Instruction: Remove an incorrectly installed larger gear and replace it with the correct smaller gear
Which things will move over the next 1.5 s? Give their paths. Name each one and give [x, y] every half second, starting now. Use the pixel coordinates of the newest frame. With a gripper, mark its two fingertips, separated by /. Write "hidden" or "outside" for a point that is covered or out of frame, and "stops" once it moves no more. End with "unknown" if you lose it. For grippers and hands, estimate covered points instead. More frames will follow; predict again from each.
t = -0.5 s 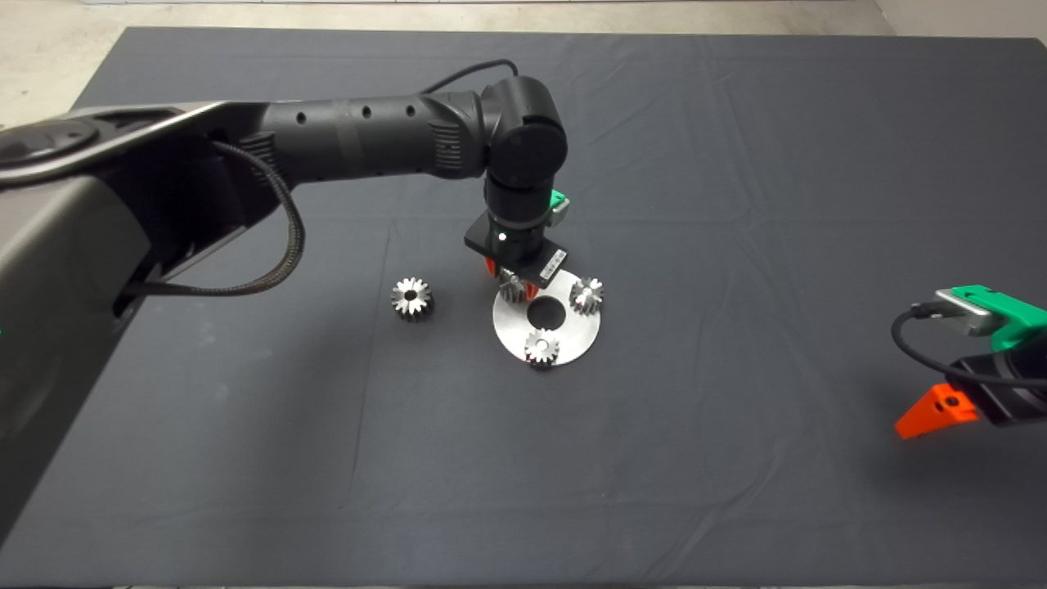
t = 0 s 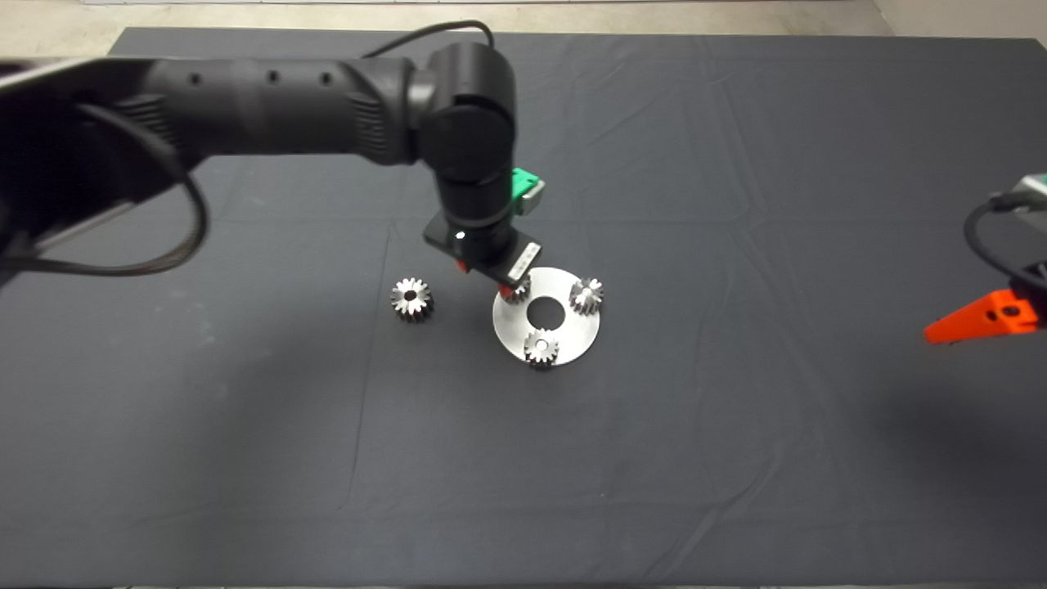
robot's left gripper: [481, 271]/[510, 285] [384, 332]/[422, 344] [310, 409]/[354, 415] [299, 421]/[344, 427]
robot's right gripper: [935, 352]/[1033, 341] [941, 344]/[1040, 316] [1000, 353]/outside [1045, 342]/outside

